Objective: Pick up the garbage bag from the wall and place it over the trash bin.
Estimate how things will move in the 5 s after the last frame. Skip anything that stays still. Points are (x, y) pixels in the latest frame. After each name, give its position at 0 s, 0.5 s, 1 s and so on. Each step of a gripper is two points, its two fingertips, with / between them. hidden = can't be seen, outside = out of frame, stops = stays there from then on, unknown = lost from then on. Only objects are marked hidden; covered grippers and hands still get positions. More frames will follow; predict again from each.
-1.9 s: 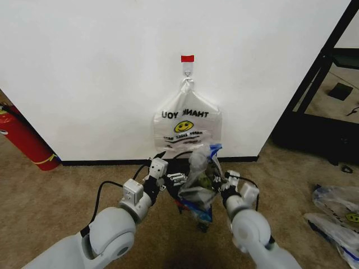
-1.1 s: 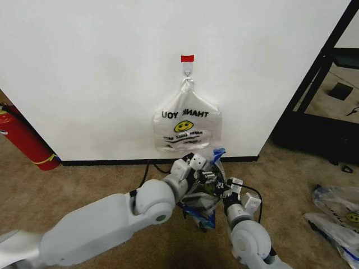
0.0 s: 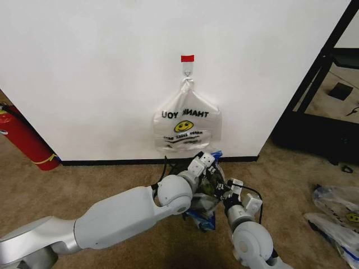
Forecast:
clear garbage bag with blue handles: (203, 189) (202, 189) (201, 189) (199, 188) (199, 185) (204, 179) (210, 177) stops
red trash bin with black rim: (197, 192) (196, 192) (195, 192) (194, 194) (195, 194) (200, 185) (206, 182) (207, 181) (205, 182) (205, 182) (208, 181)
robot's left gripper: (208, 157)/(215, 163) (205, 159)/(205, 159) (195, 151)/(195, 151) (173, 151)/(173, 151) (161, 155)/(161, 155) (154, 160)/(154, 160) (177, 162)/(188, 167) (184, 175)/(205, 180) (190, 182)/(203, 185) (198, 186)/(199, 186) (194, 183)/(194, 183)
robot's right gripper: (218, 179)/(218, 179) (218, 179)/(218, 179) (218, 181)/(218, 181) (216, 183)/(216, 183) (219, 180)/(219, 180) (225, 176)/(225, 176) (233, 175)/(233, 175) stops

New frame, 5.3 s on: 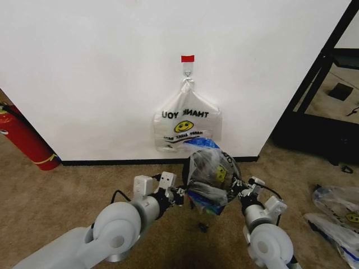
clear garbage bag with blue handles: (210, 175) (208, 171) (206, 173) (214, 169) (217, 168) stops
red trash bin with black rim: (211, 179) (213, 176) (210, 179) (217, 175) (220, 174) (220, 175) stops
robot's left gripper: (186, 186)/(186, 186) (174, 186)/(174, 186) (175, 187)/(175, 187) (164, 188)/(173, 189) (175, 199)/(195, 196) (179, 197)/(199, 194) (183, 196)/(201, 194) (190, 194)/(198, 192) (193, 195)/(193, 195) stops
robot's right gripper: (236, 174)/(235, 174) (237, 173)/(237, 172) (235, 175)/(235, 175) (243, 173)/(243, 173) (245, 175)/(245, 175) stops

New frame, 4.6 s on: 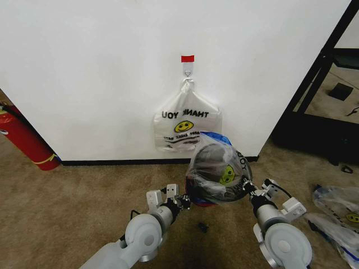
clear garbage bag with blue handles: (217, 169) (217, 170) (215, 174) (216, 174) (206, 184) (205, 189) (206, 189) (207, 189) (207, 190) (206, 192) (206, 192)
red trash bin with black rim: (218, 176) (218, 177) (218, 177) (219, 178) (210, 187) (208, 190) stops
robot's left gripper: (191, 193)/(191, 193) (192, 196)/(192, 196) (173, 202)/(185, 204) (167, 187)/(188, 189) (179, 152)/(200, 154) (198, 142)/(217, 147) (196, 142)/(214, 147) (196, 147)/(209, 151) (198, 151)/(202, 152) (202, 151)/(202, 151) (195, 159)/(195, 159)
robot's right gripper: (244, 177)/(244, 176) (244, 177)/(244, 177) (244, 177)/(244, 177) (244, 178)/(244, 178) (234, 183)/(234, 183) (232, 186)/(232, 186) (233, 185)/(233, 185) (234, 184)/(233, 184) (235, 183)/(234, 183) (235, 183)/(234, 183) (231, 187)/(231, 187)

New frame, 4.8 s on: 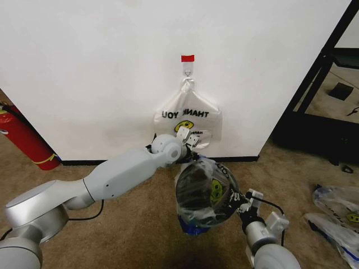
clear garbage bag with blue handles: (205, 193) (208, 192) (211, 191) (215, 189) (217, 189) (215, 189) (214, 190) (212, 191) (211, 191) (215, 188) (206, 188)
red trash bin with black rim: (206, 192) (209, 191) (212, 189) (217, 189) (218, 189) (216, 189) (215, 189) (214, 190) (213, 191) (216, 188) (207, 188)
robot's left gripper: (198, 154)/(198, 154) (195, 153)/(195, 153) (185, 137)/(192, 140) (202, 176)/(202, 176) (222, 182)/(222, 182) (217, 185)/(217, 185) (213, 187)/(213, 187) (210, 188)/(210, 188) (209, 190)/(209, 190) (223, 180)/(223, 180) (198, 159)/(204, 161)
robot's right gripper: (232, 185)/(231, 185) (233, 185)/(232, 185) (237, 184)/(237, 184) (242, 182)/(242, 182) (242, 181)/(242, 181) (242, 182)/(242, 182) (240, 182)/(240, 182) (240, 184)/(239, 183) (238, 185)/(238, 185) (241, 183)/(241, 183) (232, 185)/(232, 185)

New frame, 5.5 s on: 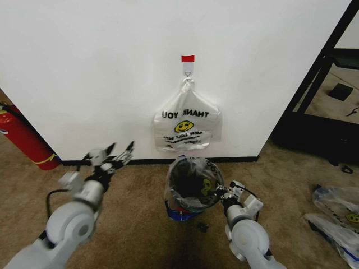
clear garbage bag with blue handles: (193, 187) (185, 190) (180, 196) (178, 197) (177, 196) (178, 196) (178, 195) (178, 195) (179, 195) (179, 193) (179, 190)
red trash bin with black rim: (195, 188) (186, 189) (181, 195) (179, 197) (177, 197) (176, 198) (176, 198) (176, 198) (177, 197) (176, 195) (176, 191)
robot's left gripper: (113, 144)/(130, 143) (74, 154)/(102, 156) (74, 163)/(101, 163) (78, 162)/(104, 162) (84, 161)/(111, 161) (96, 160)/(122, 162) (107, 163)/(132, 166) (139, 177)/(160, 180) (150, 179)/(163, 182) (153, 178)/(156, 179) (153, 178)/(154, 178)
robot's right gripper: (217, 181)/(217, 181) (210, 182)/(210, 182) (205, 186)/(203, 184) (214, 190)/(202, 184) (221, 193)/(204, 187) (215, 182)/(197, 191) (217, 176)/(199, 180) (219, 183)/(201, 187) (218, 184)/(200, 186) (218, 187)/(200, 190) (213, 187)/(196, 194)

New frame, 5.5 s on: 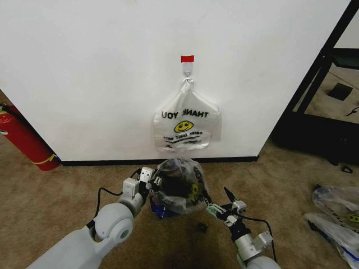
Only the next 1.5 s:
clear garbage bag with blue handles: (178, 187) (174, 186) (170, 186) (165, 185)
red trash bin with black rim: (175, 188) (172, 188) (169, 188) (166, 188)
robot's left gripper: (157, 170)/(162, 172) (152, 163)/(169, 167) (113, 154)/(137, 155) (80, 168)/(109, 167)
robot's right gripper: (223, 188)/(206, 191) (224, 187)/(206, 189) (276, 188)/(252, 184) (321, 197)/(287, 189)

